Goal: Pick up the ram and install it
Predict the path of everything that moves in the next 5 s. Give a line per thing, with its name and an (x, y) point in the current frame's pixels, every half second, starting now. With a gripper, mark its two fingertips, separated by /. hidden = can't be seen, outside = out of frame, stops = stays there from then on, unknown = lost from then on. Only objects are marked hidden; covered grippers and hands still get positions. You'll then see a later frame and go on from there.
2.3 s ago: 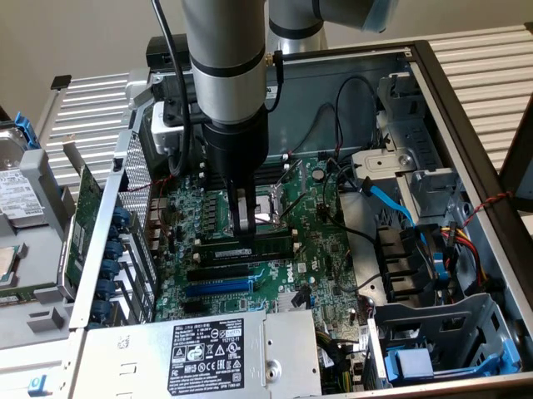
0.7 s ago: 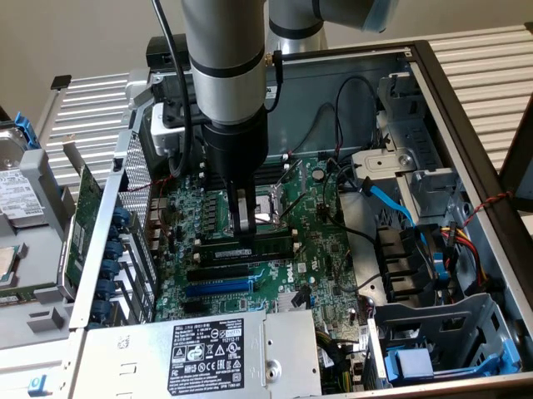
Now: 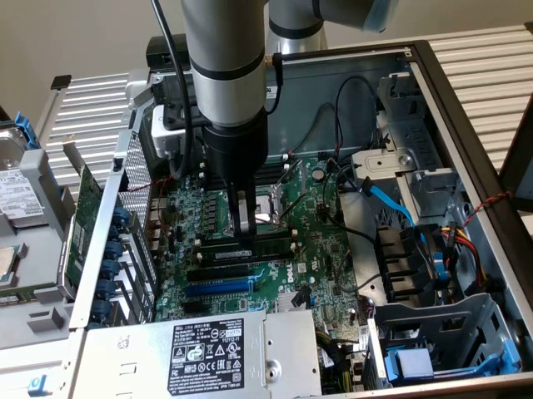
black robot gripper: (246, 248)/(246, 244) (246, 246)/(246, 243) (246, 243)/(246, 240) (245, 238)/(245, 234) stops

